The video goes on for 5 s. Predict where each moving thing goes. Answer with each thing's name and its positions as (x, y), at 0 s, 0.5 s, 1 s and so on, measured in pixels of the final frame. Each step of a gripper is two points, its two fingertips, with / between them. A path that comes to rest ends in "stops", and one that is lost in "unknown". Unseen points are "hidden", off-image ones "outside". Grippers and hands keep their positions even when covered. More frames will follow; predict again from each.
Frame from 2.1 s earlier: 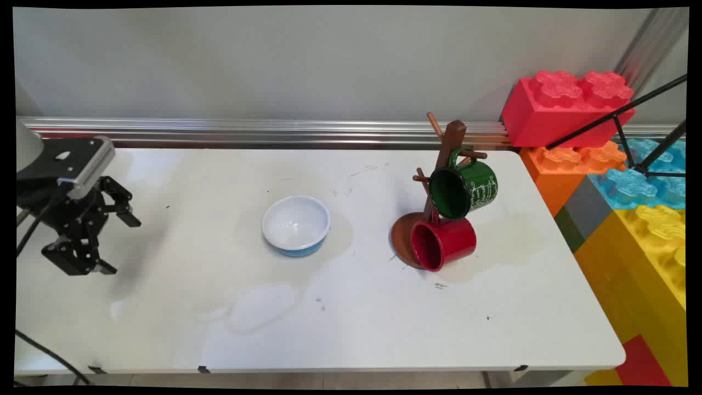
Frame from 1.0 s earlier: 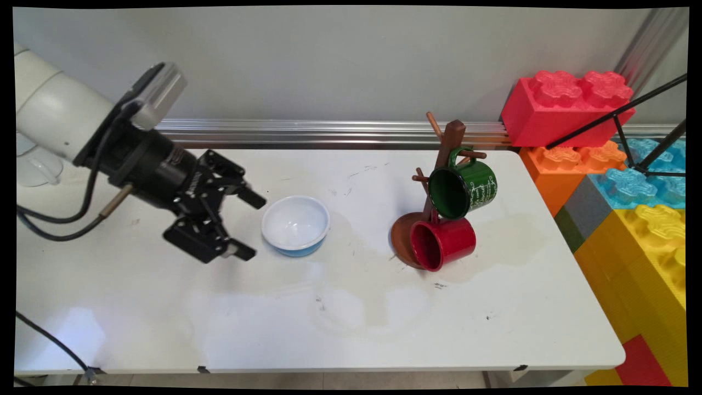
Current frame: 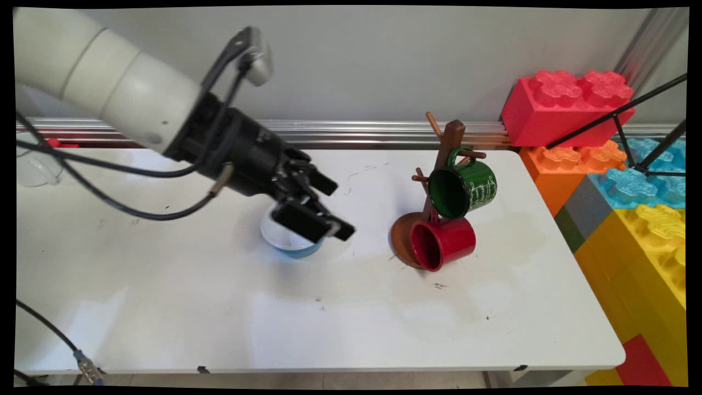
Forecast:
green mug with white lettering: (463, 188) (463, 188) (463, 188) (463, 188) (463, 188) (463, 188) (463, 188) (464, 188) (467, 188) (471, 187) (478, 185)
black two-finger gripper: (350, 234)/(333, 190) (393, 228)/(370, 186) (436, 222)/(407, 182) (473, 218)/(439, 179) (487, 219)/(450, 179) (499, 216)/(460, 176) (503, 215)/(464, 175) (502, 212)/(468, 177) (496, 205)/(474, 182) (492, 201)/(479, 184) (493, 201)/(479, 184)

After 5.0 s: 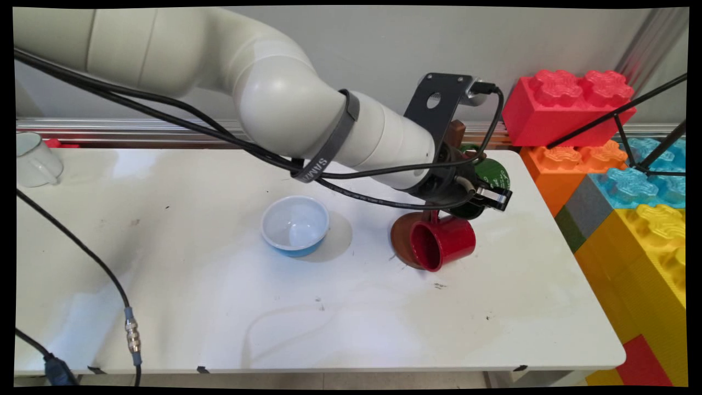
green mug with white lettering: (478, 185) (492, 188) (507, 191) (511, 196) (464, 201) (416, 201) (374, 198) (337, 198) (326, 212) (319, 234) (320, 255)
black two-finger gripper: (493, 201)/(479, 184) (510, 202)/(496, 186) (529, 204)/(514, 189) (533, 210)/(519, 194) (482, 218)/(471, 201) (430, 221)/(422, 202) (384, 220)/(378, 201) (344, 222)/(341, 202) (330, 237)/(328, 216) (320, 259)/(319, 238) (322, 279)/(321, 257)

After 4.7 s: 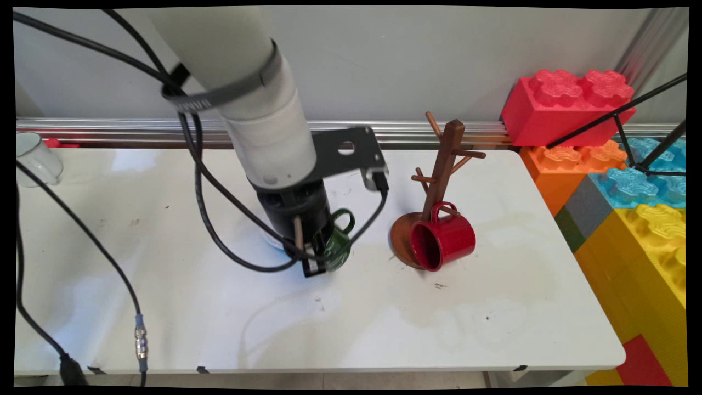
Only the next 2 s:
green mug with white lettering: (318, 242) (321, 261) (325, 276) (331, 281) (331, 284)
black two-finger gripper: (318, 268)/(318, 246) (324, 285)/(323, 263) (331, 298)/(328, 277) (338, 302)/(335, 281) (338, 305)/(335, 284)

